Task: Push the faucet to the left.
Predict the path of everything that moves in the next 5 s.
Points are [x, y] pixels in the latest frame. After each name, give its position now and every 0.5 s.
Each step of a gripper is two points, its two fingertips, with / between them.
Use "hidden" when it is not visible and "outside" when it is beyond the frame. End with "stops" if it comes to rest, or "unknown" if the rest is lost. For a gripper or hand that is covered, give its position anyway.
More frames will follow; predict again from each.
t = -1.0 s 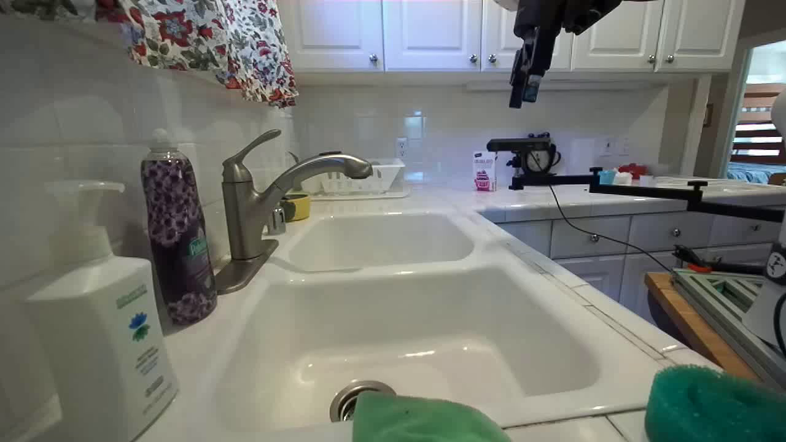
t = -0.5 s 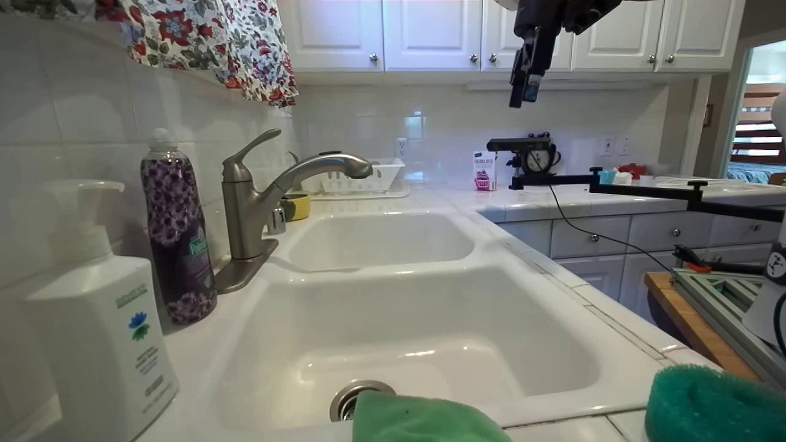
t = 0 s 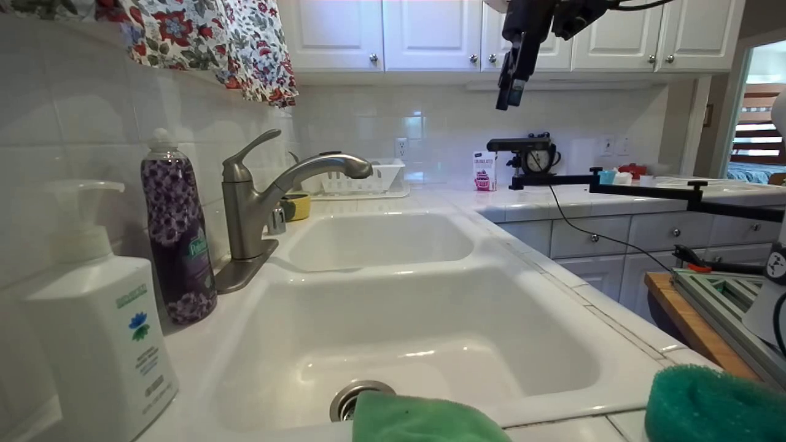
gripper: [501, 110]/[511, 107] [465, 108]/[469, 107] [427, 99]/[425, 95] [393, 100]/[387, 95] [371, 95]/[369, 94] [364, 94]/[364, 94] [358, 123]/[358, 123] [350, 135]/[349, 135] [339, 149]/[339, 149] [338, 157]/[338, 157] [342, 161]/[342, 160]

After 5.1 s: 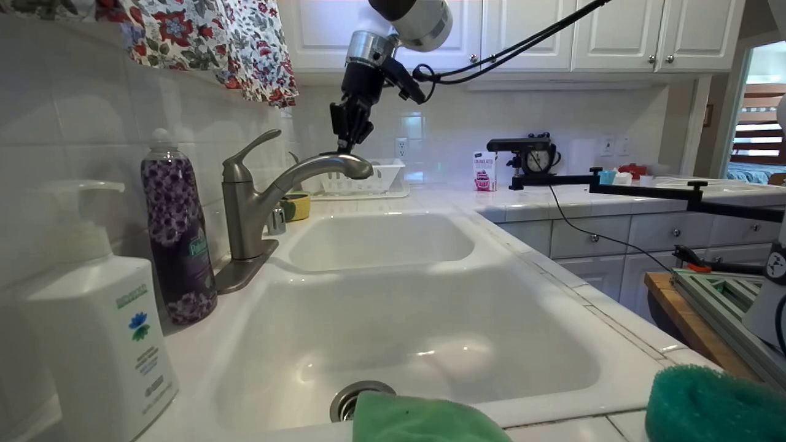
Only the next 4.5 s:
metal faucet spout: [302, 187] [301, 187] [297, 188] [292, 189] stops
gripper: [342, 161]/[342, 161] [338, 165]/[338, 165] [330, 167]/[329, 167] [323, 168]/[322, 168] [315, 170]/[315, 169] [319, 165]/[319, 164] [357, 128]/[357, 128] [390, 93]/[387, 89] [415, 52]/[413, 37] [419, 50]/[418, 34]

